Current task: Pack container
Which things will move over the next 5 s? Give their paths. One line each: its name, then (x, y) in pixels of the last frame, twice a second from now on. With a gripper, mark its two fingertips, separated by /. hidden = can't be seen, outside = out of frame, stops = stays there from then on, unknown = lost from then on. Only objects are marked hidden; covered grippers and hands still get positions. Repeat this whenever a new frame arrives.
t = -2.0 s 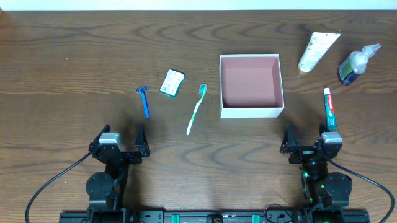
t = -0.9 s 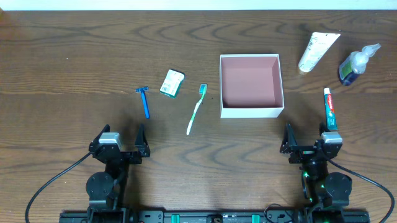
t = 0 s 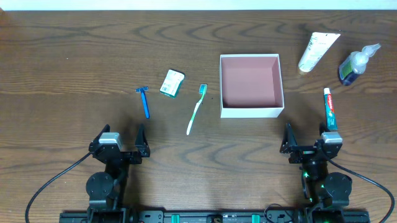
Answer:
robot's right gripper: (288, 124)/(320, 123) (288, 124)/(320, 123) (288, 124)/(320, 123) (288, 124)/(320, 123) (288, 124)/(320, 123) (288, 124)/(320, 123) (288, 124)/(320, 123) (287, 124)/(317, 123) (278, 126)/(308, 116) (271, 131)/(299, 118) (270, 132)/(298, 119)

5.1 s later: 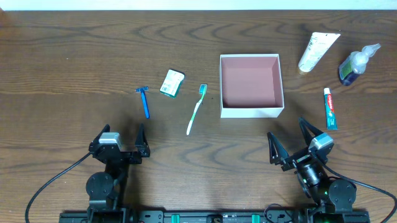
robot's right gripper: (270, 132)/(298, 119) (272, 133)/(302, 119) (275, 116)/(305, 110) (275, 85)/(305, 78) (306, 32)/(336, 42) (331, 27)/(353, 52) (343, 17)/(346, 52) (328, 21)/(326, 53) (320, 31)/(319, 56) (319, 42)/(319, 60) (322, 53)/(322, 59)

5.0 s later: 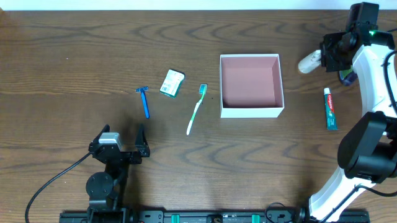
white lotion tube: (318, 57) (318, 58) (301, 61) (282, 64) (262, 68) (250, 66) (244, 65) (242, 66) (241, 66) (240, 67) (237, 66)
robot's right gripper: (322, 54)/(322, 58) (321, 55)/(322, 57) (335, 18)/(336, 21) (288, 50)/(291, 51) (261, 61)/(263, 61) (249, 63)/(252, 64) (241, 63)/(243, 64) (240, 63)/(242, 64) (240, 64)/(242, 65) (238, 63)/(244, 65) (236, 59)/(244, 62)

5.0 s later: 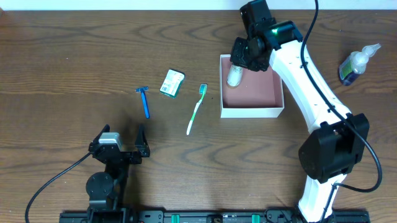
robot's right gripper: (236, 59)/(244, 62) (234, 57)/(242, 59) (234, 57)/(241, 58) (231, 58)/(237, 58) (227, 58)/(235, 57) (228, 58)/(239, 57) (228, 37)/(251, 35) (328, 10)/(360, 31) (385, 24)/outside (372, 41)/outside (364, 49)/(396, 61)

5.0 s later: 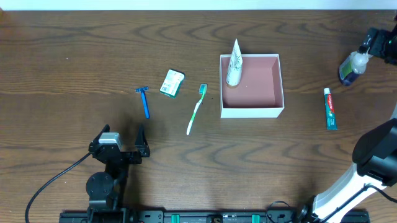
robot's right gripper: (364, 49)/(396, 61) (343, 66)/(372, 70) (346, 67)/(376, 70) (345, 63)/(376, 65) (344, 68)/(374, 69) (343, 66)/(372, 67) (341, 66)/(369, 67) (343, 66)/(370, 66) (345, 66)/(368, 66) (349, 65)/(365, 65) (351, 64)/(363, 65)

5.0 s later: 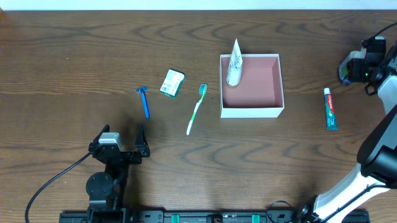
clear pump bottle with blue liquid: (355, 64) (350, 58) (362, 25) (329, 37) (296, 49) (264, 61) (257, 65) (253, 65) stops
robot's right gripper: (351, 64)/(363, 65) (346, 57)/(358, 58) (355, 25)/(370, 23) (291, 41)/(303, 37) (261, 54)/(273, 49) (256, 64)/(267, 60) (247, 68)/(258, 64) (246, 66)/(257, 62) (245, 66)/(258, 61) (245, 65)/(257, 61) (244, 62)/(257, 58)

